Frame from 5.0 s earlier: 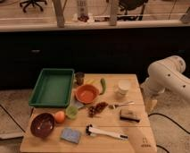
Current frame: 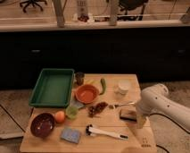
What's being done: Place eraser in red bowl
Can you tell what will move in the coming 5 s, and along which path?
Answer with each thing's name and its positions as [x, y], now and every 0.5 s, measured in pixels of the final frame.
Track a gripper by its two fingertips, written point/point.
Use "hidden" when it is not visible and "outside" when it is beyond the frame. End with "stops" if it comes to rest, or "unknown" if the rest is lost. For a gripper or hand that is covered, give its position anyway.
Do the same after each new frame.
robot's right gripper: [139, 128]/[134, 108] [138, 128]/[134, 108] [138, 128]/[134, 109] [138, 128]/[133, 109] [138, 128]/[133, 109] [138, 128]/[133, 109] [138, 128]/[133, 110] [138, 128]/[134, 110] [138, 127]/[135, 112] [139, 125]/[136, 115] [139, 117]/[138, 115]

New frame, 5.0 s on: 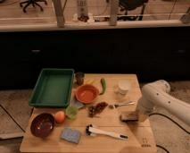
black and grey eraser: [131, 116] [128, 115] [125, 113] [122, 111] [120, 110] [117, 108] [114, 107] [111, 105] [109, 103] [106, 102] [103, 100]
robot's right gripper: [139, 117]/[138, 115] [137, 113]/[136, 111] [134, 110]/[133, 107] [129, 107]/[129, 105] [125, 105]/[125, 103] [121, 104]/[121, 102] [118, 103]/[117, 101] [115, 102]/[114, 100] [112, 101]/[112, 99] [110, 100]/[110, 98] [109, 99]/[109, 97]

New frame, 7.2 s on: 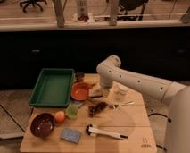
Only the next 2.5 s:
black and grey eraser: [97, 93] [92, 90] [85, 88] [82, 88] [81, 88] [81, 88]
robot's right gripper: [104, 93]/[104, 91] [99, 90]/[99, 88] [93, 87]/[92, 85] [89, 86]/[88, 84] [88, 87]/[87, 85] [90, 91]/[85, 82]

